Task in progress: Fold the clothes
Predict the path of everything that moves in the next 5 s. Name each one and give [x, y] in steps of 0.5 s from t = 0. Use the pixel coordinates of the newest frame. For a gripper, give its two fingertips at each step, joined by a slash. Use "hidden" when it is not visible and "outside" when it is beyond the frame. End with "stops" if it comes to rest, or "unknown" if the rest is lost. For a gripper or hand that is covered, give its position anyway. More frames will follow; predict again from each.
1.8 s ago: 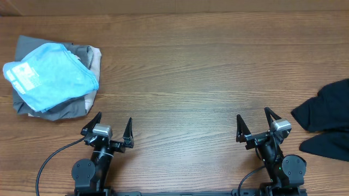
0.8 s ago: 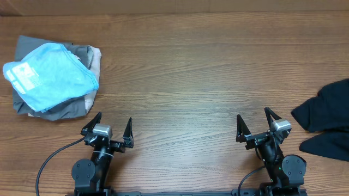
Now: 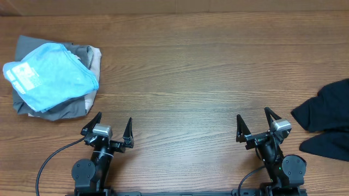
black T-shirt: [329, 120] [329, 120] [329, 120] [329, 120] [329, 120] [329, 120] [329, 120] [329, 120] [308, 107] [272, 106] [253, 108]
robot's left gripper: [101, 113]/[129, 118] [101, 113]/[129, 118] [105, 115]/[131, 117] [116, 118]/[139, 122] [99, 104]/[128, 105] [102, 90]/[129, 86] [104, 92]/[131, 88] [105, 94]/[131, 90] [99, 82]/[127, 79] [81, 68]/[113, 65] [120, 66]/[148, 68]
robot's right gripper: [238, 116]/[265, 109] [238, 116]/[265, 109] [238, 116]/[265, 109] [231, 124]/[252, 108] [237, 109]/[259, 103] [250, 84]/[273, 97] [286, 98]/[299, 114] [295, 106]/[298, 110] [247, 94]/[247, 94] [166, 131]/[171, 127] [174, 114]/[195, 102]

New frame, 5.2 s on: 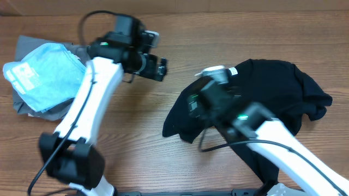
black T-shirt: [252, 109] [251, 109] [232, 106] [213, 103] [195, 99] [193, 99] [191, 99] [191, 99] [191, 99] [191, 99] [214, 112]
robot's left gripper: [144, 65]/[169, 72] [180, 81]/[196, 92] [188, 91]/[188, 91] [127, 83]/[127, 83] [121, 83]/[121, 83] [121, 73]/[121, 73] [125, 65]/[127, 65] [125, 66]/[128, 65] [124, 66]/[128, 66] stops
robot's right gripper: [201, 97]/[231, 94] [248, 85]/[276, 98] [247, 86]/[276, 100] [269, 89]/[293, 108] [247, 96]/[269, 108] [236, 89]/[251, 94] [238, 89]/[254, 96] [246, 120]/[258, 129] [239, 123]/[245, 127] [243, 129]/[243, 129] [282, 147]/[282, 147]

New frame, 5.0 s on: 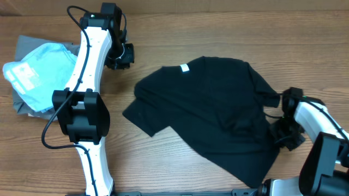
black T-shirt: [214, 112] [219, 113] [219, 113] [215, 112] [199, 105] [183, 98] [183, 99] [184, 99] [184, 98] [185, 98] [188, 98]
robot's left gripper: [126, 67]/[130, 67] [165, 59]/[176, 64] [177, 64]/[189, 70] [180, 69]/[180, 69] [137, 67]/[137, 67] [139, 69]/[139, 69] [139, 72]/[139, 72] [139, 73]/[139, 73] stops
robot's right gripper: [282, 147]/[282, 147] [279, 138]/[283, 143] [276, 126]/[291, 144] [281, 106]/[298, 124] [259, 84]/[272, 96] [222, 90]/[234, 94] [243, 92]/[246, 94] [232, 89]/[243, 94] [222, 86]/[223, 86] [231, 56]/[251, 62] [254, 105]/[270, 115]

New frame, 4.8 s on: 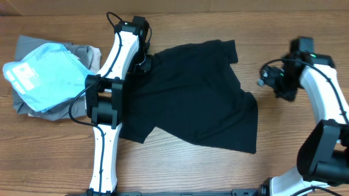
black T-shirt: [185, 97] [193, 101] [200, 105] [204, 108] [202, 109] [201, 110] [201, 110] [202, 110] [205, 110] [209, 110] [209, 110]
robot's left gripper: [141, 74]/[141, 74] [141, 74]/[141, 74] [141, 74]/[141, 74] [142, 74]/[142, 74] [136, 77]/[136, 77] [150, 54]/[157, 55] [168, 73]/[168, 73] [156, 76]/[156, 76] stops
robot's right gripper: [259, 86]/[278, 97] [248, 109]/[254, 114] [268, 120]/[268, 120] [298, 135]/[300, 137] [308, 142]/[310, 146] [292, 99]/[300, 111] [255, 88]/[267, 95] [244, 98]/[250, 101] [282, 88]/[282, 88] [291, 77]/[305, 91] [283, 88]/[291, 94]

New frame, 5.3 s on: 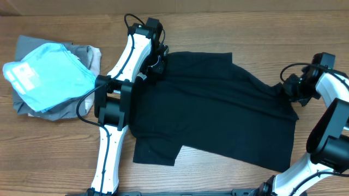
black T-shirt: [209, 110] [214, 103] [214, 103] [214, 103] [215, 102] [216, 102] [216, 102] [216, 102] [216, 102] [222, 106] [236, 116]
robot's left gripper: [155, 75]/[157, 76] [155, 75]/[157, 75] [155, 74]/[157, 75] [155, 74]/[158, 75] [155, 76]/[157, 76] [153, 76]/[156, 77] [170, 38]/[181, 43] [179, 52]/[188, 57] [176, 50]/[189, 56] [173, 39]/[189, 47] [186, 43]/[200, 50]
robot's right gripper: [284, 93]/[285, 93] [298, 53]/[304, 58] [298, 64]/[306, 72] [279, 66]/[284, 71] [288, 45]/[290, 46] [285, 47]/[295, 62] [289, 49]/[298, 63] [265, 98]/[270, 103] [253, 126]/[258, 132] [275, 143]/[275, 143] [291, 152]/[291, 152]

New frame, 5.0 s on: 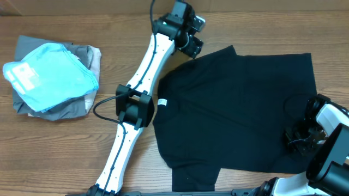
black T-shirt: [236, 116] [236, 116] [236, 116] [236, 116] [234, 114] [234, 113] [234, 113] [234, 113] [234, 113] [232, 112] [216, 106]
robot's left gripper: [186, 43]/[200, 50] [202, 53]/[203, 53] [206, 56]/[206, 56] [208, 60]/[209, 60] [171, 47]/[171, 47] [140, 35]/[143, 35] [122, 15]/[148, 21] [146, 54]/[152, 55] [165, 82]/[169, 83] [155, 79]/[160, 80] [133, 61]/[139, 61]
robot's right gripper: [291, 152]/[291, 152] [291, 152]/[292, 153] [291, 152]/[292, 153] [292, 152]/[292, 153] [292, 152]/[292, 153] [289, 150]/[293, 154] [292, 102]/[303, 119] [288, 106]/[300, 121] [287, 107]/[299, 122] stops

